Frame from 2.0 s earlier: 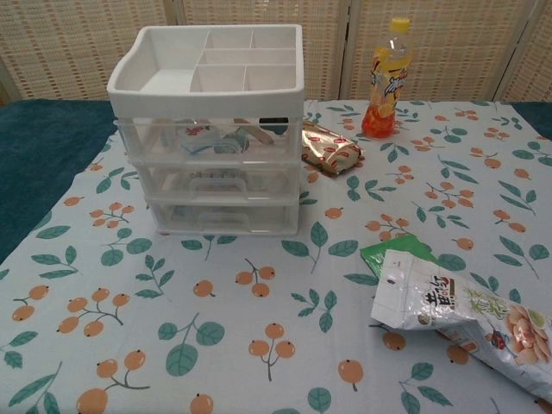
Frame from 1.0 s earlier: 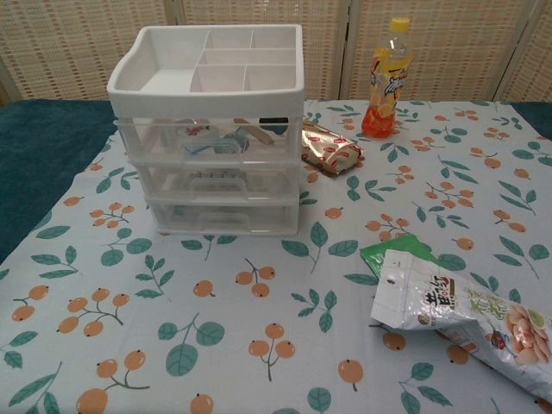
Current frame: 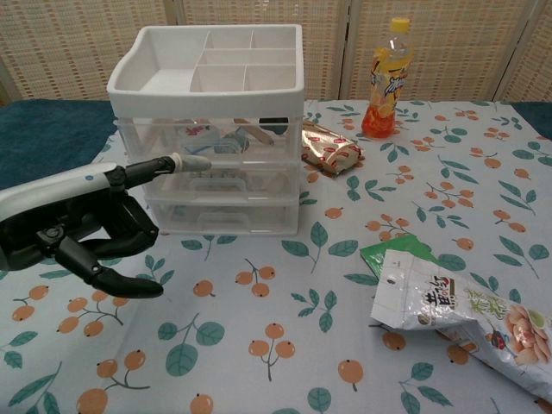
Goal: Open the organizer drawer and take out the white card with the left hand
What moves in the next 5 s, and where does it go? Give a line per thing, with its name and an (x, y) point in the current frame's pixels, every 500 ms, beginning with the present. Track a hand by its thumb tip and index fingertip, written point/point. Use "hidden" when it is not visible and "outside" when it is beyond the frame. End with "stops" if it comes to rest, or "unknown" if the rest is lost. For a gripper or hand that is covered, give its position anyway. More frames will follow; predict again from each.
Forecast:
white mahjong tile: (198, 138) (198, 138) (198, 138) (198, 138) (199, 137) (203, 135) (206, 136) (208, 139) (204, 146) (204, 155) (201, 155)
clear plastic organizer drawer: (211, 135) (211, 135) (211, 135) (211, 135) (212, 135) (214, 133) (218, 134) (220, 136) (217, 141) (218, 148) (215, 149)
black and silver robot hand: (161, 290)/(210, 165) (223, 279)/(239, 171) (240, 252)/(241, 160) (235, 238)/(233, 154) (240, 213)/(235, 149) (245, 193)/(239, 146) (246, 184)/(246, 147) (244, 185)/(248, 151) (236, 196)/(244, 158) (235, 210)/(247, 168) (215, 231)/(225, 179)

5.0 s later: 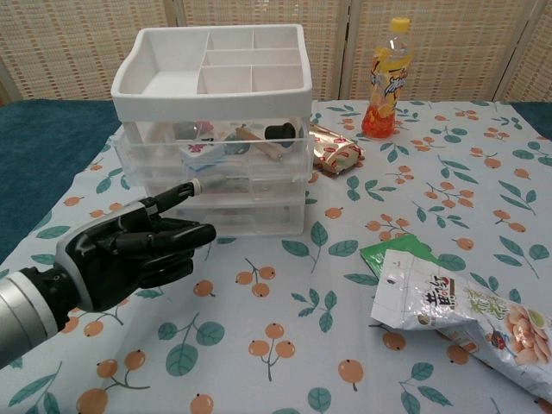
white mahjong tile: (201, 155) (199, 155) (199, 155) (199, 155) (199, 155) (202, 159) (199, 168) (193, 180) (190, 185) stops
clear plastic organizer drawer: (215, 149) (213, 149) (213, 149) (213, 149) (213, 149) (216, 154) (214, 161) (209, 170) (207, 173) stops
black and silver robot hand: (215, 231)/(225, 179) (146, 259)/(172, 189) (103, 250)/(143, 163) (104, 218)/(153, 110) (116, 229)/(166, 133) (135, 232)/(185, 154) (124, 244)/(178, 171) (107, 264)/(169, 181) (85, 275)/(164, 153) (79, 203)/(146, 125) (123, 152)/(184, 100)

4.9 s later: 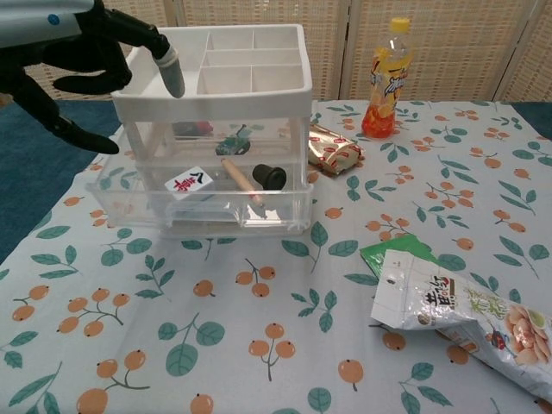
white mahjong tile: (190, 186) (190, 186) (190, 186) (190, 186) (190, 186) (190, 186) (190, 186) (190, 188) (185, 177) (157, 154) (91, 133)
black and silver robot hand: (117, 150)/(179, 96) (145, 160)/(206, 118) (147, 180)/(213, 150) (152, 189)/(228, 161) (157, 197)/(236, 172) (163, 201)/(232, 182) (168, 202)/(221, 185) (169, 200)/(214, 187) (165, 188)/(209, 174) (139, 171)/(183, 149) (74, 152)/(117, 124)

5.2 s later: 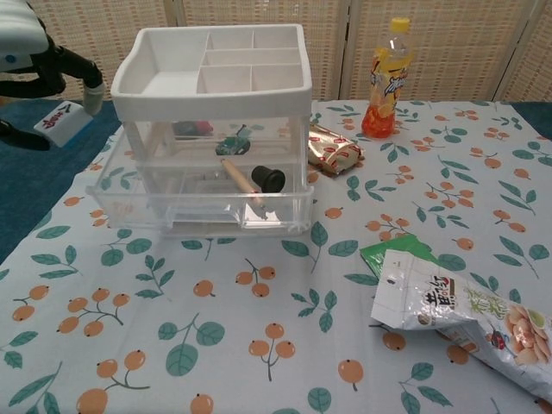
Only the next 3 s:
white mahjong tile: (64, 124) (3, 169) (12, 235) (40, 279) (60, 304) stops
black and silver robot hand: (48, 145)/(91, 114) (0, 191)/(31, 156) (3, 257)/(39, 223) (14, 295)/(62, 256) (11, 299)/(63, 257) outside outside

